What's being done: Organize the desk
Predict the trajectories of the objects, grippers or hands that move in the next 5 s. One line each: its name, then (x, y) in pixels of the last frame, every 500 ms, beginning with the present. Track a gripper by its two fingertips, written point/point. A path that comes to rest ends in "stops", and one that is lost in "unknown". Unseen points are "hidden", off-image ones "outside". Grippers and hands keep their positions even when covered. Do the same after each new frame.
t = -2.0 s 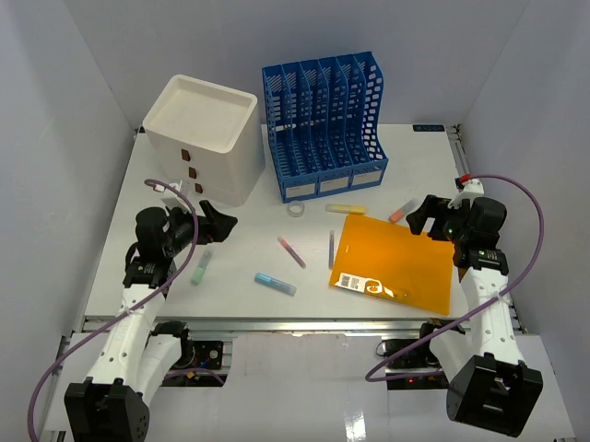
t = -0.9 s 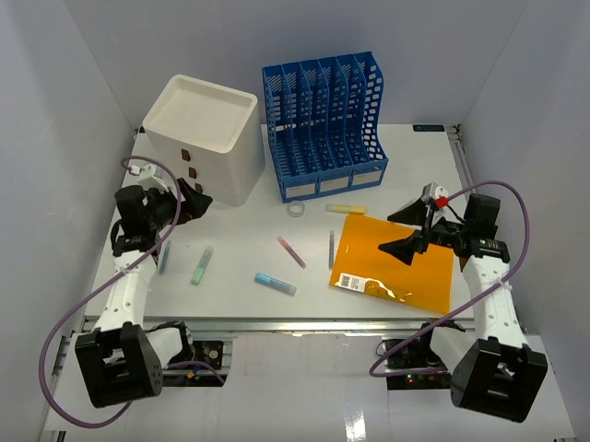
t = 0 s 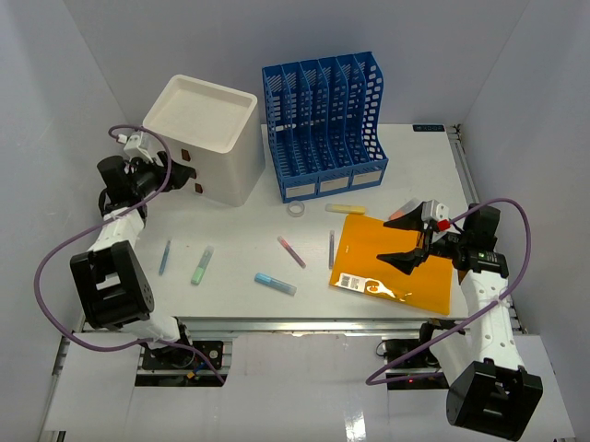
white drawer with brown handle: (194, 143) (194, 143) (194, 143) (194, 142) (192, 150) (190, 167) (189, 171) stops
robot's left gripper: (176, 169)/(193, 168) (178, 154)/(188, 156) (177, 151)/(188, 153) (185, 154)/(186, 154) (179, 158)/(180, 158) (180, 184)/(181, 184) (177, 187)/(178, 187) (178, 196)/(179, 196) (173, 205)/(193, 199) (206, 237)/(222, 227) (263, 290)/(288, 279)

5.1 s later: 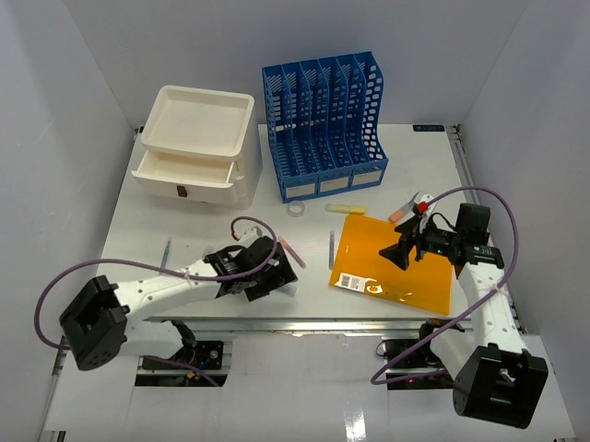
pink pen: (291, 252) (291, 252) (291, 252) (291, 253) (291, 253) (290, 224) (208, 177) (182, 168) (190, 174) hidden hidden
robot's left gripper: (268, 290)/(294, 277) (292, 262)/(311, 250) (286, 254)/(303, 244) (282, 256)/(294, 249) (289, 252)/(292, 251) (301, 234)/(305, 232) (202, 172)/(204, 169) (179, 171)/(181, 168) (179, 173)/(186, 155) (189, 174)/(205, 154) (204, 205)/(223, 203)
robot's right gripper: (379, 251)/(394, 229) (380, 249)/(396, 228) (380, 249)/(396, 228) (380, 249)/(396, 228) (380, 249)/(396, 228) (382, 248)/(397, 227) (381, 248)/(397, 227) (381, 248)/(396, 227) (381, 248)/(395, 228) (353, 253)/(369, 232) (325, 252)/(347, 236)

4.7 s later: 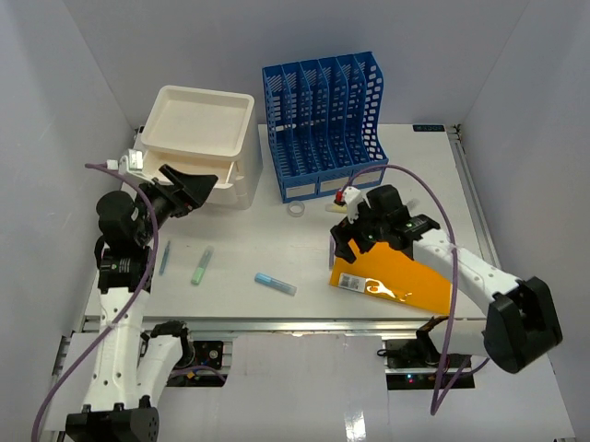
purple pen: (331, 250) (331, 250) (331, 250) (325, 251) (301, 223) (246, 170) (205, 157) (205, 174) (206, 181) stops
robot's left gripper: (196, 183)/(215, 175) (208, 214)/(226, 214) (212, 226)/(229, 227) (213, 231)/(229, 231) (211, 239)/(228, 235) (205, 241)/(222, 231) (201, 247)/(218, 233) (198, 251)/(216, 235) (185, 249)/(206, 230) (164, 235)/(191, 226) (160, 250)/(186, 250)
robot's right gripper: (336, 253)/(354, 234) (320, 254)/(340, 240) (322, 247)/(335, 239) (324, 242)/(326, 241) (301, 245)/(302, 243) (228, 143)/(228, 138) (190, 156)/(191, 153) (193, 171)/(201, 149) (289, 207)/(284, 170) (349, 282)/(343, 249) (353, 280)/(348, 245)

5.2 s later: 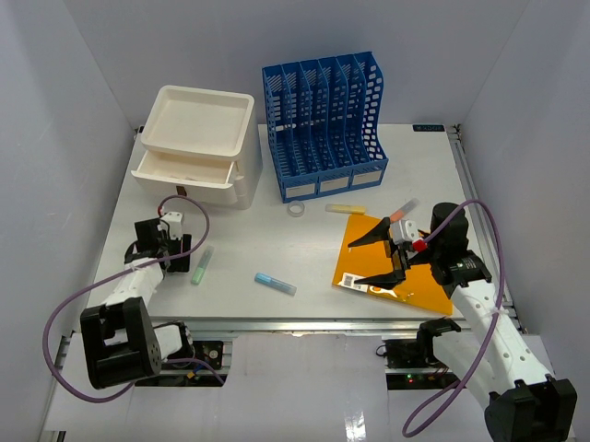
thin blue pen: (165, 257) (171, 259) (169, 258) (171, 234) (182, 213) (199, 205) (176, 171) (162, 155) hidden hidden hidden
robot's left gripper: (162, 260)/(185, 262) (161, 254)/(178, 255) (170, 255)/(173, 255) (170, 231)/(173, 231) (179, 212)/(182, 211) (201, 207)/(203, 206) (174, 173)/(174, 170) (165, 164)/(164, 154) (167, 159)/(169, 134) (178, 202)/(181, 197) (198, 221)/(200, 217)
robot's right gripper: (353, 280)/(348, 245) (353, 280)/(348, 245) (354, 280)/(349, 244) (355, 280)/(350, 244) (356, 277)/(352, 241) (357, 273)/(354, 238) (360, 266)/(359, 232) (361, 263)/(362, 230) (362, 262)/(363, 229) (362, 261)/(365, 228) (367, 250)/(376, 220)

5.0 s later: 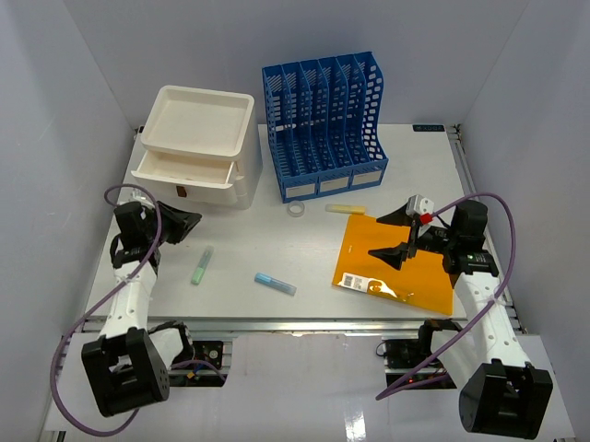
white drawer with brown handle: (187, 175) (190, 167) (193, 152) stops
robot's left gripper: (197, 218)/(199, 214) (184, 183)/(188, 176) (186, 175)/(192, 162) (182, 187)/(195, 174) (189, 200)/(206, 196) (187, 185)/(197, 185) (189, 179)/(193, 178) (191, 181)/(192, 181) (188, 190)/(197, 190) (183, 184)/(197, 183) (192, 183)/(198, 183)

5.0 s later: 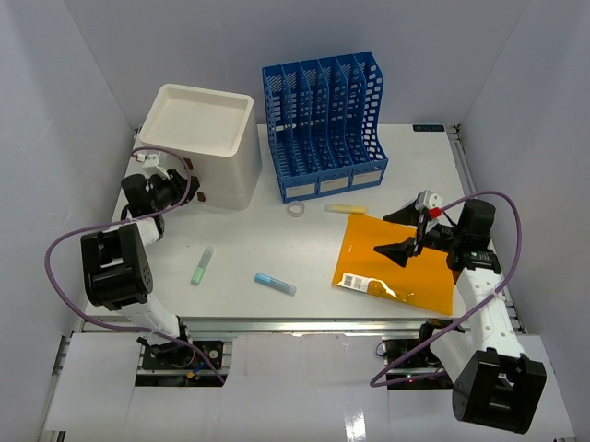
white drawer with brown handle: (198, 172) (198, 174) (196, 180) (193, 190) stops
blue highlighter: (276, 284) (276, 284) (276, 284) (276, 284) (276, 284) (276, 284) (276, 284) (275, 285) (242, 237) hidden hidden
robot's left gripper: (192, 183)/(198, 183) (194, 184)/(195, 184) (189, 193)/(190, 193) (180, 209)/(182, 209) (169, 213)/(195, 208) (177, 226)/(199, 213) (181, 237)/(201, 222) (182, 240)/(202, 224) (198, 254)/(213, 237) (199, 259)/(212, 238) (197, 260)/(211, 240)
robot's right gripper: (374, 246)/(383, 218) (374, 246)/(383, 218) (374, 247)/(383, 217) (374, 249)/(382, 218) (345, 274)/(346, 241) (302, 295)/(301, 266) (271, 294)/(278, 266) (273, 286)/(274, 280) (253, 250)/(253, 243) (198, 190)/(199, 181) (196, 197)/(201, 168)

